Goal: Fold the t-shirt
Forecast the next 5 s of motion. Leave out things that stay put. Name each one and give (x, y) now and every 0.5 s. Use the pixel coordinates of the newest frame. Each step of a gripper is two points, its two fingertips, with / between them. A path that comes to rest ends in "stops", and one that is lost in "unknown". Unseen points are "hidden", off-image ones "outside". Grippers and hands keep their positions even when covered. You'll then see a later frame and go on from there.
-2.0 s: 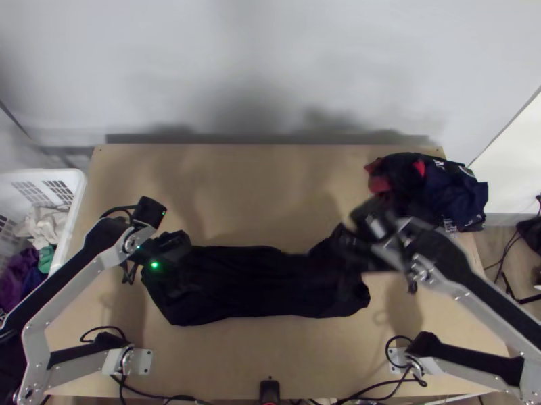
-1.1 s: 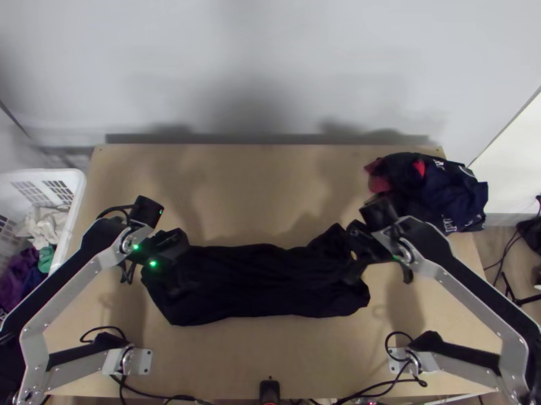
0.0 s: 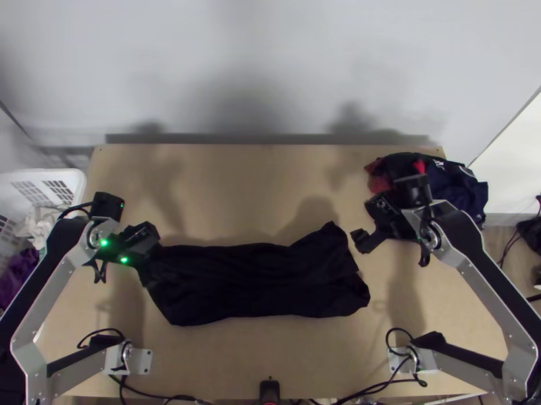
robot's left gripper: (165, 253)/(175, 277) (164, 247)/(174, 270) (193, 255)/(200, 279) (208, 266)/(213, 279) (188, 282)/(198, 294) (177, 261)/(187, 279) (174, 282)/(177, 315) (178, 275)/(183, 307) (180, 301)/(179, 336) (183, 303)/(179, 335) (180, 291)/(177, 321)
robot's right gripper: (348, 235)/(373, 214) (348, 234)/(358, 225) (308, 255)/(308, 255) (289, 272)/(289, 272) (315, 264)/(315, 264) (337, 253)/(337, 253) (325, 262)/(325, 262) (313, 267)/(313, 267) (309, 271)/(309, 271) (307, 271)/(307, 271) (302, 273)/(302, 273)

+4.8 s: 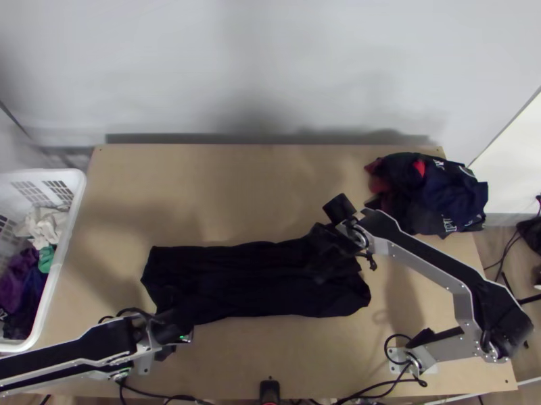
black t-shirt: (259, 279) (259, 278) (260, 278) (261, 276) (264, 275) (272, 274) (281, 273) (306, 273) (315, 276) (316, 279) (315, 281)
robot's left gripper: (182, 296)/(178, 326) (179, 287)/(177, 316) (175, 281)/(176, 309) (177, 278)/(180, 304) (179, 291)/(179, 292) (186, 269)/(186, 270) (230, 267)/(230, 268) (296, 265)/(295, 266) (342, 294)/(342, 294) (345, 290)/(323, 309) (309, 282)/(288, 307)
robot's right gripper: (304, 270)/(304, 270) (301, 277)/(301, 277) (303, 280)/(303, 280) (301, 282)/(301, 282) (301, 283)/(301, 283) (300, 285)/(300, 285) (300, 276)/(300, 276) (362, 233)/(362, 233) (388, 239)/(388, 239) (390, 240)/(390, 240) (386, 243)/(386, 243)

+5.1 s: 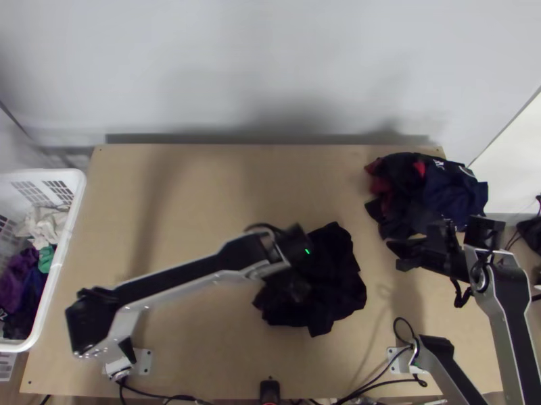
black t-shirt: (315, 281) (315, 281) (315, 281) (315, 281) (315, 281) (320, 278) (333, 272) (346, 265) stops
robot's left gripper: (305, 276)/(284, 302) (282, 267)/(280, 285) (272, 282)/(272, 284) (266, 273)/(267, 274) (275, 277)/(276, 278) (274, 277)/(274, 278) (273, 276)/(273, 278) (297, 254)/(298, 256) (324, 267)/(324, 268) (317, 274)/(317, 275) (311, 278)/(312, 279)
robot's right gripper: (385, 243)/(385, 243) (357, 256)/(357, 256) (322, 277)/(322, 277) (301, 299)/(301, 299) (293, 312)/(293, 312) (295, 300)/(295, 300) (342, 275)/(342, 275) (352, 276)/(352, 276) (349, 270)/(349, 270) (350, 267)/(350, 267) (361, 255)/(361, 255)

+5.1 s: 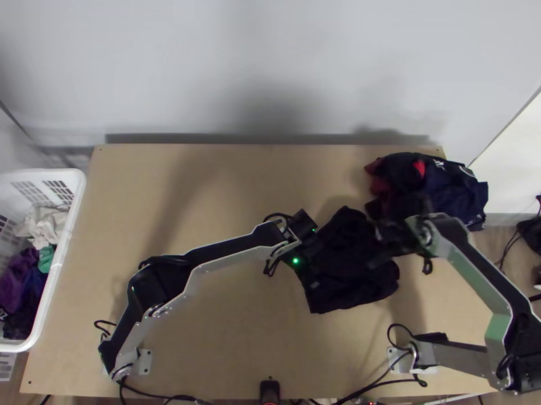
robot's left gripper: (310, 279)/(311, 280) (308, 277)/(309, 278) (307, 274)/(308, 275) (307, 273)/(308, 274) (306, 273)/(307, 274) (307, 273)/(308, 274) (307, 270)/(308, 271) (312, 250)/(324, 264) (292, 217)/(303, 230) (240, 181)/(256, 197) (206, 175)/(225, 192)
robot's right gripper: (371, 251)/(371, 251) (412, 233)/(412, 233) (356, 258)/(356, 258) (333, 284)/(333, 284) (338, 268)/(338, 268) (370, 244)/(370, 244) (415, 233)/(415, 233) (406, 239)/(409, 237) (375, 266)/(390, 247) (351, 314)/(356, 280) (327, 321)/(330, 286)

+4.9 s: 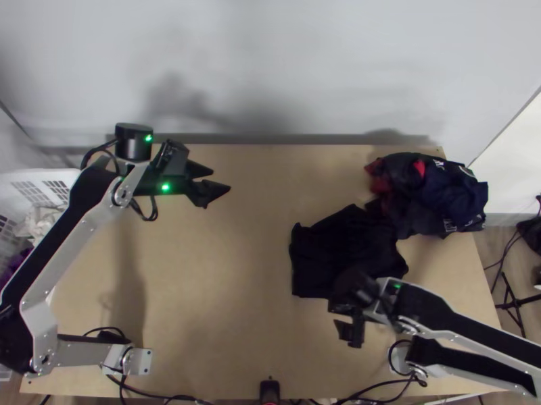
black t-shirt: (349, 257) (349, 257) (349, 257) (349, 257) (349, 255) (352, 241) (355, 208) (355, 155) (355, 141) (387, 151) (417, 167)
robot's left gripper: (211, 174)/(229, 191) (194, 179)/(214, 197) (182, 180)/(204, 198) (176, 181)/(198, 198) (169, 182)/(192, 199) (173, 191)/(195, 207) (178, 194)/(200, 209) (176, 196)/(198, 210) (170, 201)/(193, 214) stops
robot's right gripper: (333, 322)/(336, 286) (312, 312)/(315, 280) (311, 300)/(311, 272) (313, 293)/(312, 268) (313, 275)/(312, 263) (315, 246)/(315, 244) (343, 176)/(345, 174) (355, 114)/(357, 112) (362, 96)/(364, 94) (404, 111)/(407, 110) (463, 150)/(466, 150)

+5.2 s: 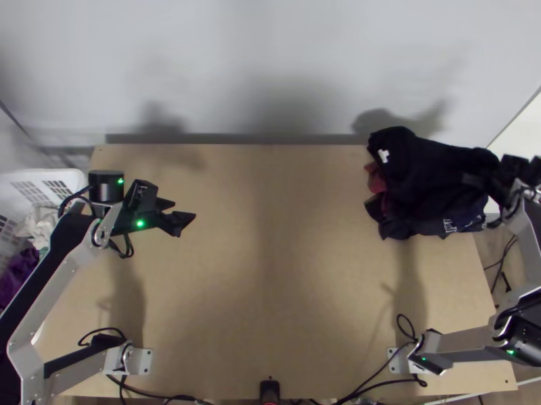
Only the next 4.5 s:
black t-shirt: (428, 175) (431, 180) (434, 183) (437, 185) (437, 185) (435, 188) (432, 194) stops
robot's left gripper: (174, 205)/(196, 218) (178, 207)/(199, 221) (177, 207)/(199, 221) (176, 207)/(198, 221) (170, 211)/(192, 224) (166, 216)/(188, 229) (164, 218)/(187, 231) (164, 219)/(187, 232) (150, 210)/(177, 227) (129, 229)/(163, 248)
robot's right gripper: (476, 167)/(479, 168) (465, 192)/(470, 193) (471, 191)/(499, 195) (510, 179)/(540, 183) (450, 146)/(450, 146) (413, 166)/(413, 166) (394, 185)/(413, 185) (408, 168)/(436, 166) (428, 170)/(472, 164) (434, 221)/(482, 223)

